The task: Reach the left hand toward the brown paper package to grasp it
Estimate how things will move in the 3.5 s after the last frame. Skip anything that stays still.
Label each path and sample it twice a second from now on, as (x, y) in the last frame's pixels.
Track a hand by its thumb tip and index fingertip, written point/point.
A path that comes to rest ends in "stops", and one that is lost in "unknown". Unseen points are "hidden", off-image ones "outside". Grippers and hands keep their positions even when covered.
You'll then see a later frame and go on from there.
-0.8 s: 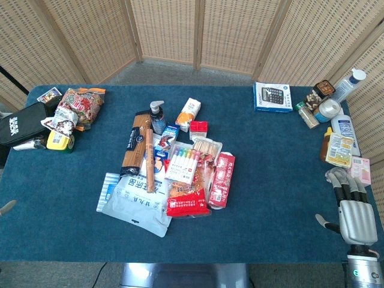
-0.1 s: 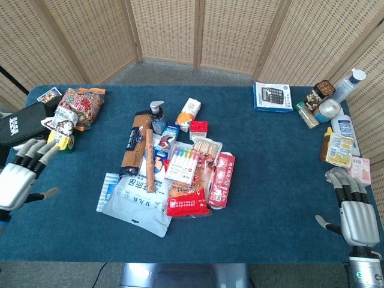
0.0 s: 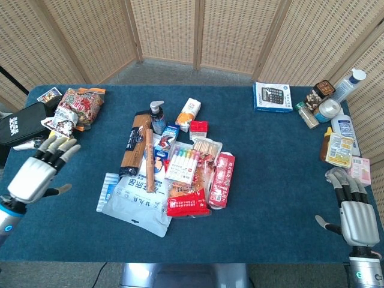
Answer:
long brown paper-wrapped roll: (150, 161) (150, 161) (150, 161) (150, 161) (152, 160) (139, 164) (127, 165) (119, 155)
left robot hand: (70, 186)/(80, 146) (121, 186)/(147, 158) (142, 182)/(164, 163) (145, 186)/(164, 169) (149, 185)/(161, 175) (145, 183)/(156, 172) (140, 180)/(149, 167) (130, 173)/(139, 157)
right robot hand: (316, 216)/(330, 174) (317, 216)/(332, 174) (322, 215)/(340, 173) (323, 215)/(341, 173) (326, 215)/(343, 172) (325, 216)/(343, 173) (324, 217)/(342, 174) (322, 218)/(340, 175)

